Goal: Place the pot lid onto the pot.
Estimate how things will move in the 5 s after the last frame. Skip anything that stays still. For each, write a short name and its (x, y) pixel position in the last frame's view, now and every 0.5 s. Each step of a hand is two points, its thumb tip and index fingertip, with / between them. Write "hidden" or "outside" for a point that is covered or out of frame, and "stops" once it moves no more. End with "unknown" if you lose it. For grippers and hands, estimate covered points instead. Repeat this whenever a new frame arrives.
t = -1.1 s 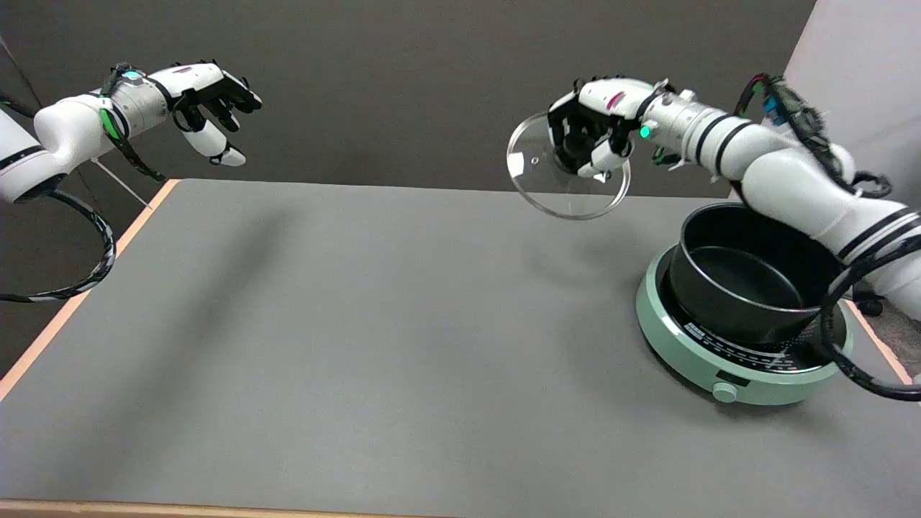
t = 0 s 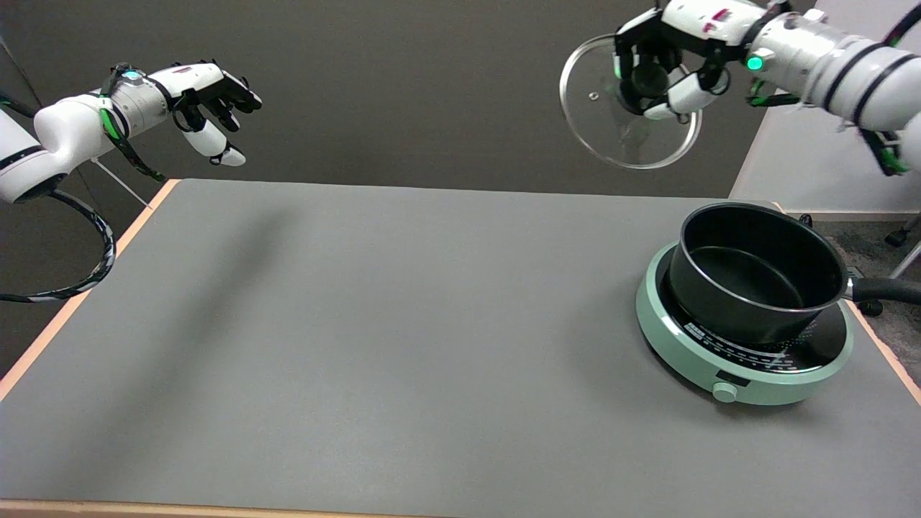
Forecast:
glass pot lid with black knob: (632, 101) (692, 107) (739, 140) (777, 184) (792, 212) (785, 230) (773, 243) (768, 250) stops
right robot hand: (649, 114)/(627, 95) (711, 120)/(689, 100) (760, 150)/(740, 128) (797, 191)/(778, 166) (810, 216)/(790, 189) (802, 231)/(781, 205) (789, 243)/(766, 217) (783, 250)/(760, 224) (778, 252)/(755, 226) stops

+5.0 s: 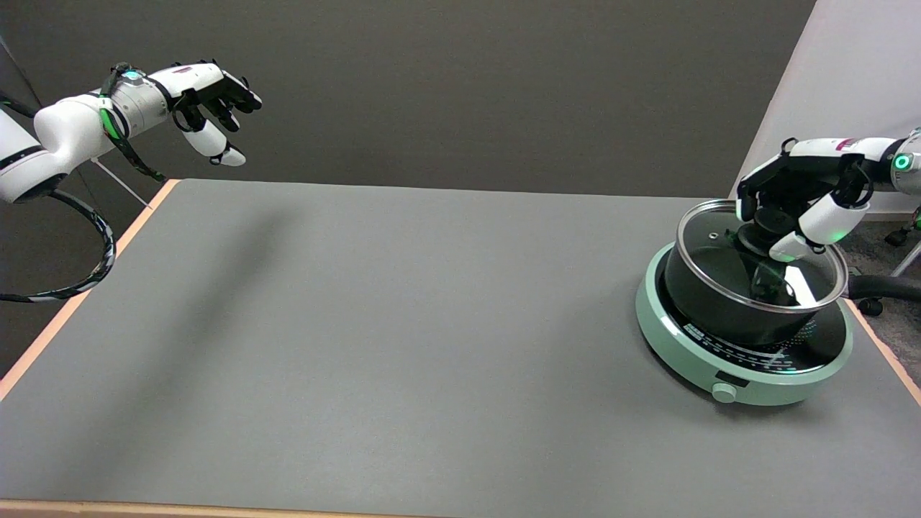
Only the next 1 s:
right robot hand: (773, 253)/(750, 229) (761, 238)/(738, 207) (780, 202)/(755, 175)

